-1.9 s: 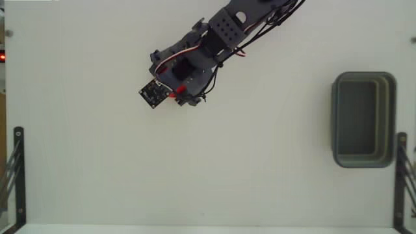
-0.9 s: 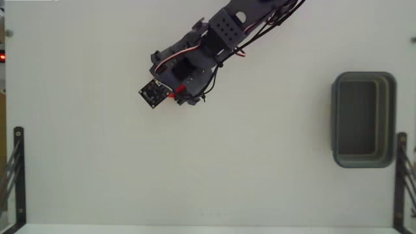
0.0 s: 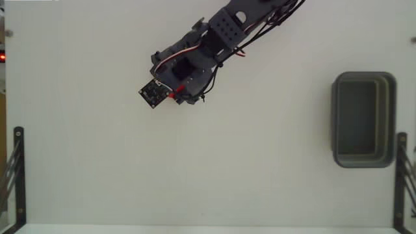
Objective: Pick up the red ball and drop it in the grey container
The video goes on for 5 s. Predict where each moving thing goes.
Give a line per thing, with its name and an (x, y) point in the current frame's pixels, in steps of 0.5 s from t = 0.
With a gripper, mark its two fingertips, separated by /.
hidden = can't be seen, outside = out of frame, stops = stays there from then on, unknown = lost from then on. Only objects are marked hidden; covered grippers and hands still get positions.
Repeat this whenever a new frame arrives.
red ball: (173, 82) (173, 82) (173, 82) (173, 82) (172, 81) (172, 81) (169, 82) (164, 84) (153, 94) stops
gripper: (171, 92)/(195, 74) (171, 92)/(194, 76) (171, 92)/(192, 77) (173, 91)/(194, 75) (174, 90)/(197, 72) (170, 91)/(194, 73) (167, 92)/(193, 73) (164, 93)/(192, 72) (152, 102)/(179, 83) stops

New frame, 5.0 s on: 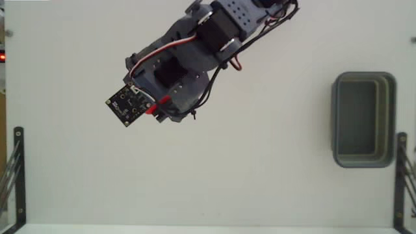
red ball: (153, 94) (153, 94) (153, 94) (156, 97) (177, 115) (225, 144) (284, 154) (333, 145) (364, 133) (375, 127) (374, 127)
gripper: (152, 102)/(179, 83) (152, 102)/(179, 83) (152, 102)/(179, 83) (152, 102)/(179, 83) (176, 124)/(198, 100) (227, 155)/(238, 124) (291, 167)/(289, 133) (349, 155)/(335, 123) (383, 136)/(362, 107) (392, 132)/(369, 104) (392, 132)/(369, 104)

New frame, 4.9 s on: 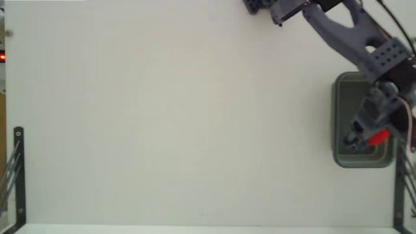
red ball: (375, 127) (371, 127) (359, 120) (354, 116) stops
gripper: (392, 132)/(369, 104) (394, 130)/(355, 85) (394, 130)/(353, 81) stops

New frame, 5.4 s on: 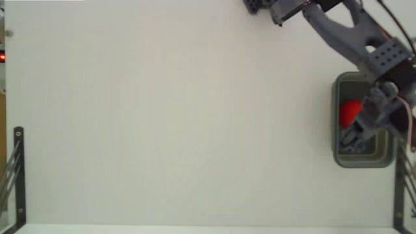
gripper: (394, 130)/(353, 81) (385, 129)/(346, 79) (362, 130)/(330, 76) (334, 125)/(312, 70) (307, 115)/(295, 59) (289, 104)/(285, 50) (284, 100)/(283, 47) stops

